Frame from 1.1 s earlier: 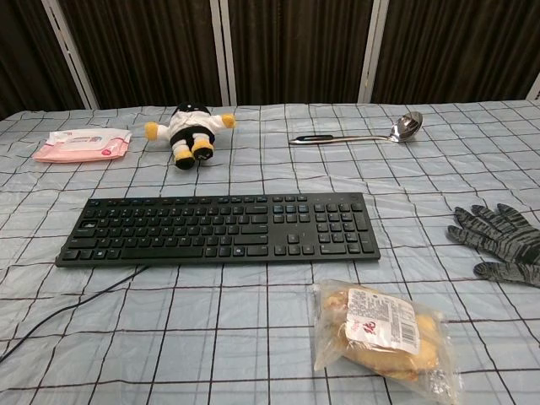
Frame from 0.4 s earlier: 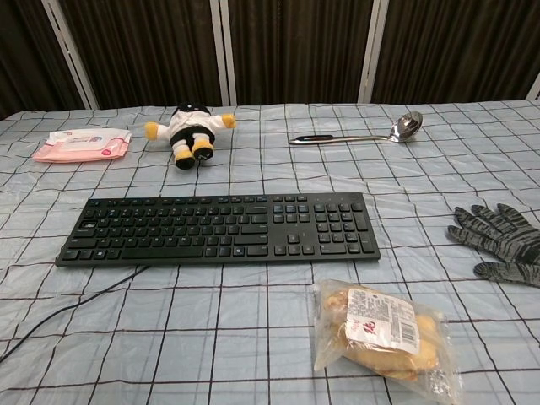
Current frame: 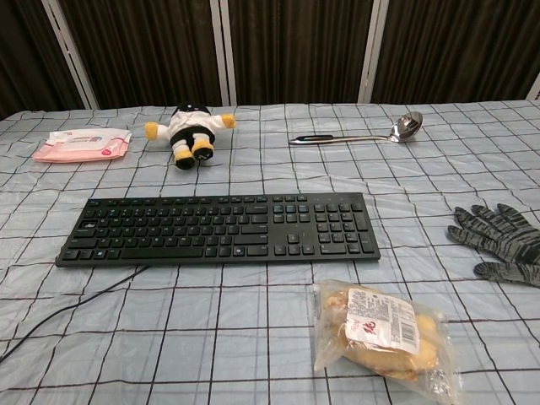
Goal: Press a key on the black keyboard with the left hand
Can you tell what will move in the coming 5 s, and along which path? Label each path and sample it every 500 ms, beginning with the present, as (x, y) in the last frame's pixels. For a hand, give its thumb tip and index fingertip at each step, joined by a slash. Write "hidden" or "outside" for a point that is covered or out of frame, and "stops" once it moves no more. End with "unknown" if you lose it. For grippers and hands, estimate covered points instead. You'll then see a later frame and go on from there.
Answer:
silver five-fingered robot hand: outside (15, 125)/(62, 110) (92, 161)/(156, 149) (153, 198)/(203, 194) (174, 214)/(215, 211) (180, 221)/(219, 217) (181, 227)/(220, 220) (185, 230)/(221, 221) (186, 231)/(222, 222) (168, 207)/(212, 199) (88, 157)/(142, 148)

